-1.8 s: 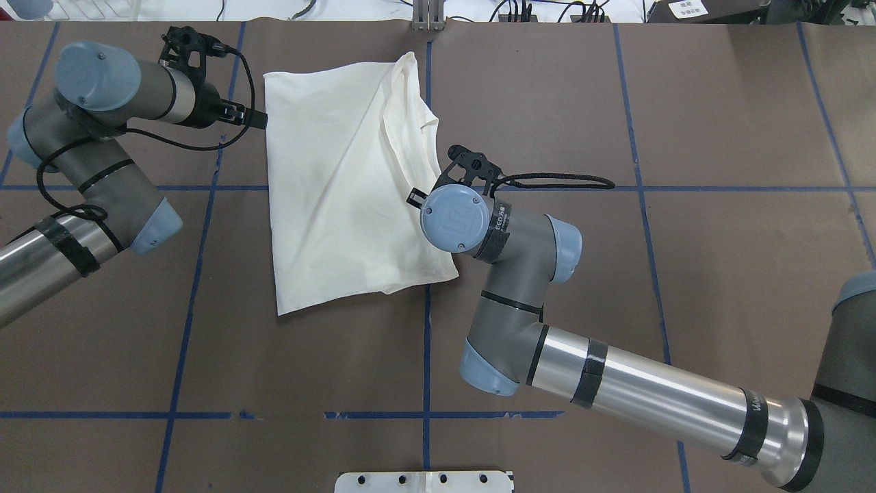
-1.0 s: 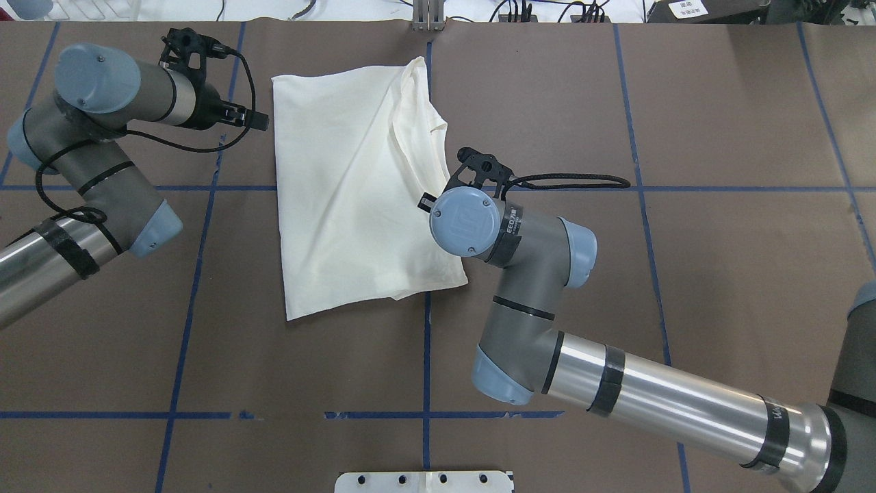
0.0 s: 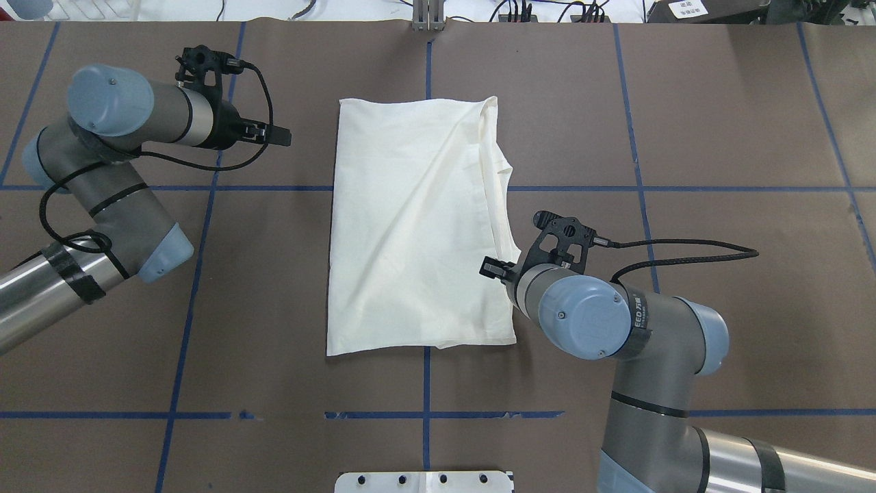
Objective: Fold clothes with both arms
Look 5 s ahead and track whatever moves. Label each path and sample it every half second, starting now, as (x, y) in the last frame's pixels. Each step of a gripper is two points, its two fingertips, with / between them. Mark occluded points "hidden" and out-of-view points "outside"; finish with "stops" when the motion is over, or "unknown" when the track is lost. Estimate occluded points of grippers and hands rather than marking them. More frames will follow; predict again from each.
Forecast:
robot's left gripper: (249, 135)/(291, 142) (325, 232)/(370, 229) (335, 319)/(369, 309) (327, 336)/(357, 324) (321, 343)/(352, 331) (326, 353)/(356, 341) (339, 351)/(350, 346) (348, 348)/(349, 347) stops
robot's right gripper: (501, 269)/(522, 277) (511, 274)/(559, 293) (517, 272)/(564, 293) (518, 272)/(565, 293) (520, 272)/(566, 293) (520, 272)/(567, 293) (520, 272)/(567, 293) (512, 280)/(557, 307) (487, 298)/(531, 329) (484, 299)/(528, 328) (486, 290)/(529, 318)

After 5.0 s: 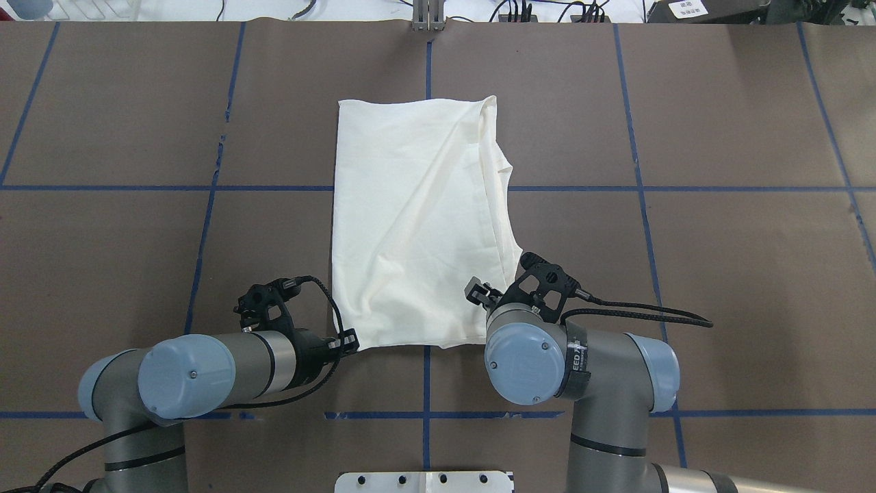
white garment: (422, 225) (422, 225) (422, 225) (422, 225) (420, 250) (426, 303) (431, 292) (425, 272) (432, 262) stops
robot's left gripper: (352, 347)/(353, 346) (351, 349)/(352, 349) (352, 351)/(353, 350) (353, 350)/(354, 350) (353, 355)/(354, 355) (331, 406)/(332, 405) (345, 365)/(347, 365) (349, 266)/(350, 265) (358, 226)/(359, 225) (356, 225)/(358, 225) (340, 220)/(365, 220)
robot's right gripper: (486, 290)/(529, 318) (486, 288)/(525, 313) (489, 291)/(514, 307) (499, 297)/(500, 298) (497, 306)/(498, 307) (520, 365)/(522, 367) (529, 322)/(531, 323) (512, 268)/(514, 269) (509, 248)/(511, 249) (508, 247)/(511, 249) (488, 234)/(520, 248)

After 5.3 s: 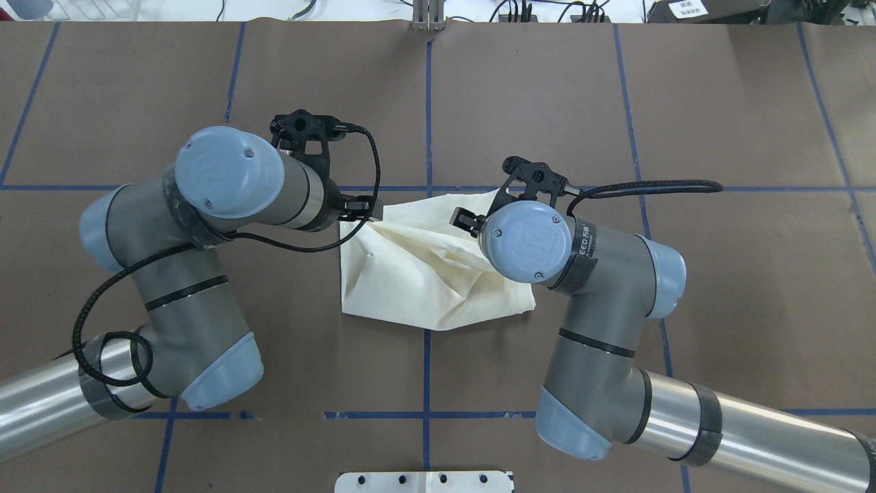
robot's left gripper: (322, 212)/(370, 215) (317, 213)/(372, 216) (316, 213)/(372, 216) (314, 214)/(369, 217) (314, 215)/(369, 218) (323, 222)/(376, 226) (341, 235)/(385, 243) (359, 256)/(401, 266) (367, 279)/(409, 290) (377, 315)/(417, 330) (372, 344)/(411, 360)
robot's right gripper: (472, 226)/(518, 246) (448, 267)/(500, 283) (451, 277)/(501, 289) (471, 242)/(519, 254) (496, 169)/(542, 181) (493, 144)/(538, 159) (506, 140)/(552, 157) (511, 140)/(556, 157) stops

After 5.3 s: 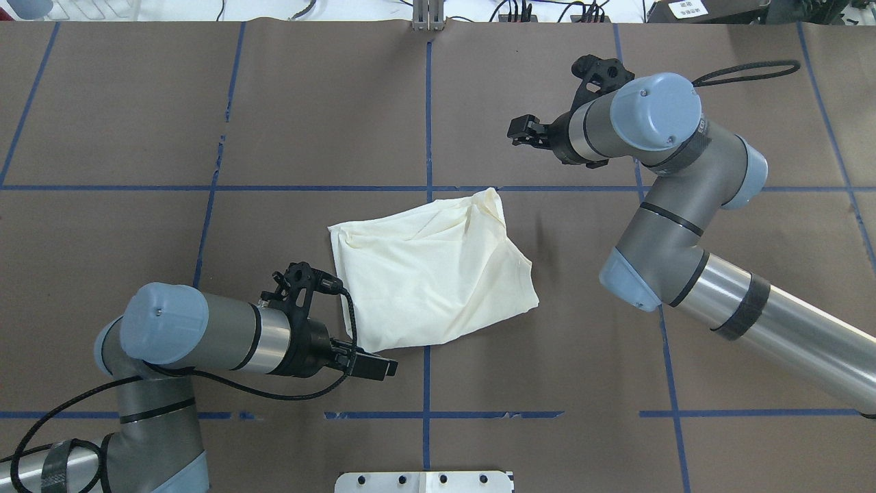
robot's left gripper: (357, 349)/(396, 365) (357, 321)/(396, 323) (375, 311)/(414, 306) (382, 307)/(420, 299) (378, 290)/(416, 279) (387, 307)/(425, 295) (389, 331)/(427, 321) (387, 334)/(425, 324) (386, 315)/(426, 304) (344, 294)/(395, 290) (293, 261)/(348, 271)
robot's right gripper: (517, 141)/(562, 158) (521, 143)/(566, 160) (521, 143)/(567, 160) (521, 143)/(566, 160) (521, 143)/(566, 160) (522, 143)/(567, 160) (524, 142)/(569, 160) (524, 144)/(570, 161) (529, 147)/(574, 164) (560, 173)/(611, 180) (650, 192)/(703, 187)

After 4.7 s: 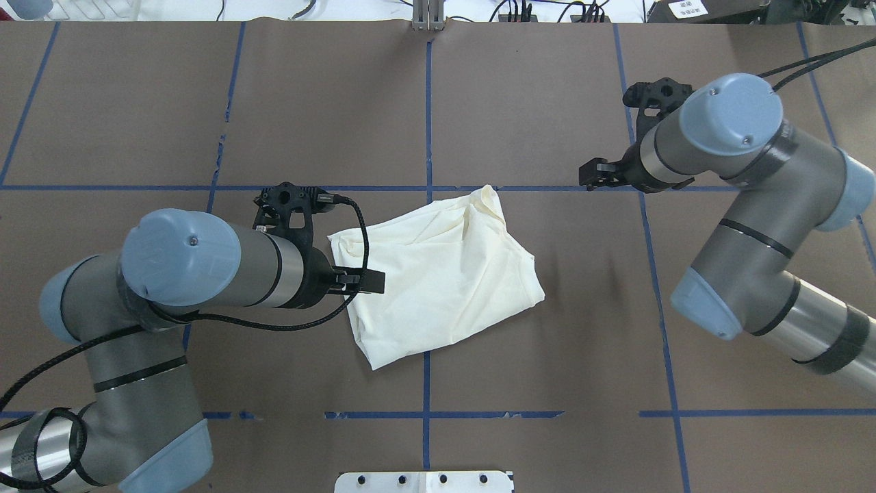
robot's left gripper: (324, 283)/(379, 285) (242, 240)/(297, 257) (74, 180)/(126, 212) outside outside outside outside outside stops
robot's right gripper: (590, 185)/(643, 187) (726, 197)/(779, 186) outside outside outside outside outside outside outside outside outside

